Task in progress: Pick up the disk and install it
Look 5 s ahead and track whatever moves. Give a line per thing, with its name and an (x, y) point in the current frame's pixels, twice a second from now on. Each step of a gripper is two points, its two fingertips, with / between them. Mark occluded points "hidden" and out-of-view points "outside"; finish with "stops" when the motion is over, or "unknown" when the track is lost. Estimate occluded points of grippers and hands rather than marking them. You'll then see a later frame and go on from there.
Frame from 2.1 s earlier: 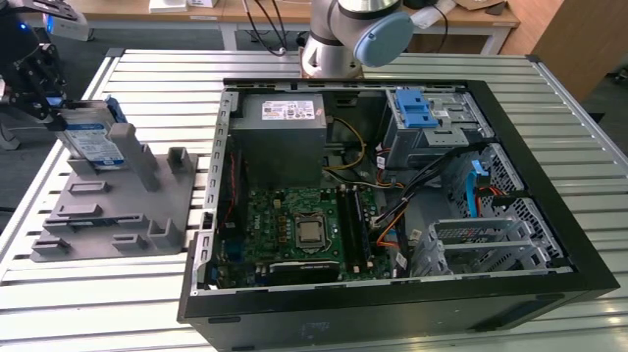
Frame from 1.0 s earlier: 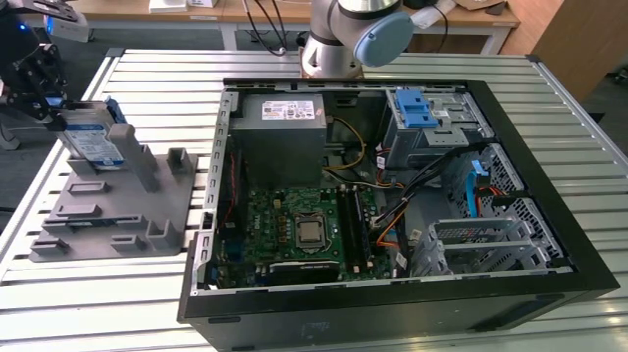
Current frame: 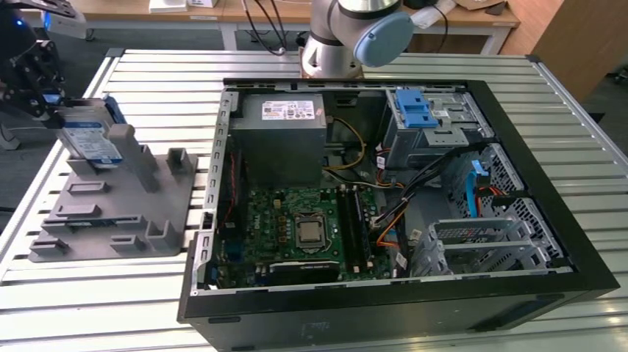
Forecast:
hard disk in blue caddy: (95, 134) (93, 130) (90, 126) (87, 121) (84, 116) (82, 114) (81, 111) stops
gripper: (65, 116)/(57, 129) (62, 112)/(54, 124) (58, 107)/(50, 119) (55, 102)/(46, 114) (51, 96)/(42, 109) (47, 91)/(38, 104) (46, 90)/(37, 102) stops

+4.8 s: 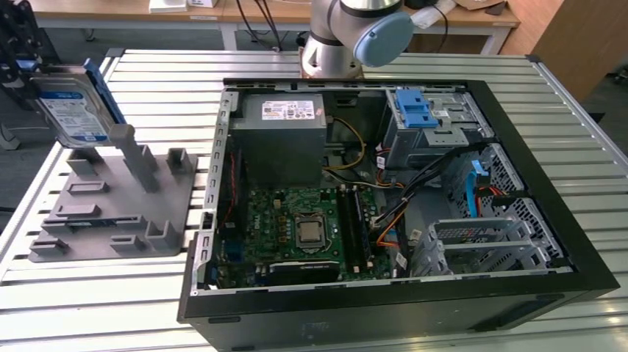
hard disk in blue caddy: (78, 108) (78, 107) (78, 107) (77, 107) (77, 106) (75, 103) (72, 98) (68, 92) (63, 85) (57, 77) (56, 76)
gripper: (43, 87)/(34, 99) (43, 86)/(34, 98) (43, 85)/(33, 98) (42, 85)/(33, 98) (42, 84)/(32, 97) (40, 81)/(30, 94) (36, 76)/(26, 88) (32, 70)/(22, 83) (26, 62)/(15, 74) (19, 53)/(8, 65) (19, 52)/(8, 65)

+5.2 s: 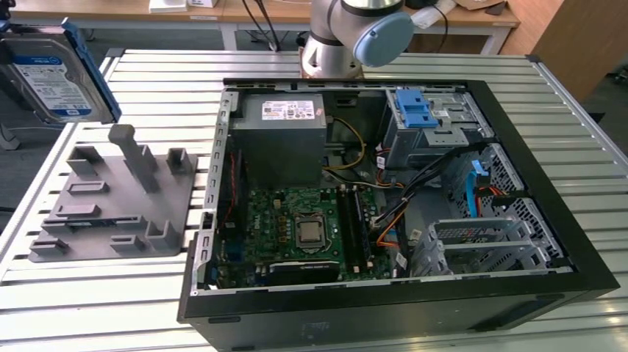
hard disk in blue caddy: (56, 76) (55, 75) (53, 72) (48, 65) (42, 56) (36, 47) (30, 37) (23, 26) (17, 17) stops
gripper: (18, 52)/(8, 65) (18, 52)/(8, 65) (16, 49)/(5, 61) (11, 41)/outside (4, 32)/outside outside outside outside outside outside outside

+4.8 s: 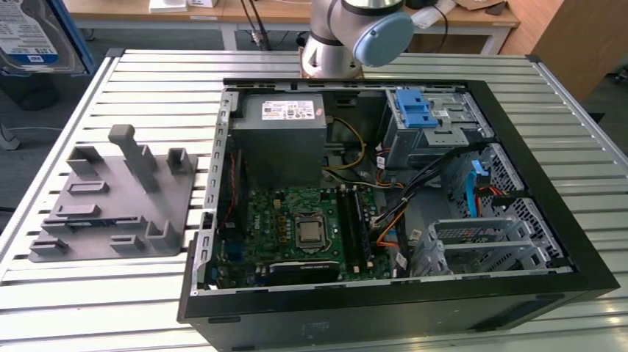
hard disk in blue caddy: (15, 14) (22, 14) (29, 14) (36, 14) (43, 14) (49, 14) (56, 14) (62, 14) (69, 14) (77, 14) (82, 14)

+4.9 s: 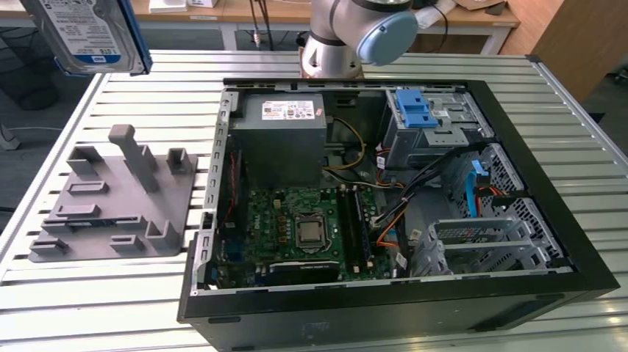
hard disk in blue caddy: (82, 14) (81, 16) (83, 19) (91, 21) (99, 23) (104, 26) (107, 30) (111, 33) (129, 33) (146, 34) (164, 34)
gripper: outside outside outside outside/(26, 0) outside/(44, 1) outside/(58, 2) outside/(56, 6) outside/(54, 11) outside/(67, 12) outside/(91, 12) (122, 0)/(114, 13)

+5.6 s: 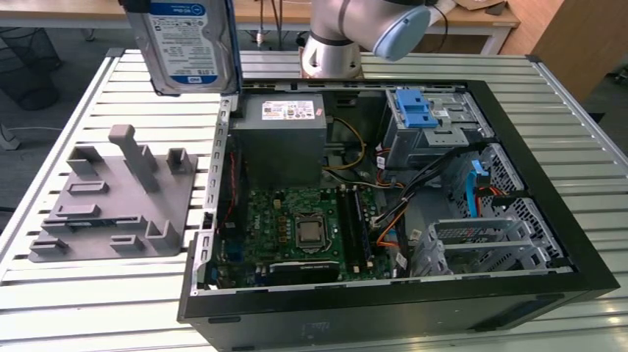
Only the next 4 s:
hard disk in blue caddy: (185, 34) (206, 35) (227, 35) (248, 35) (268, 35) (288, 35) (307, 36) (311, 43) (313, 47)
gripper: (149, 1)/(142, 13) (171, 1)/(165, 14) (192, 2)/(188, 14) (214, 2)/(210, 14) (234, 3)/(232, 15) (254, 3)/(253, 15) (274, 4)/(274, 16) (279, 8)/(279, 20) (279, 16)/(279, 29)

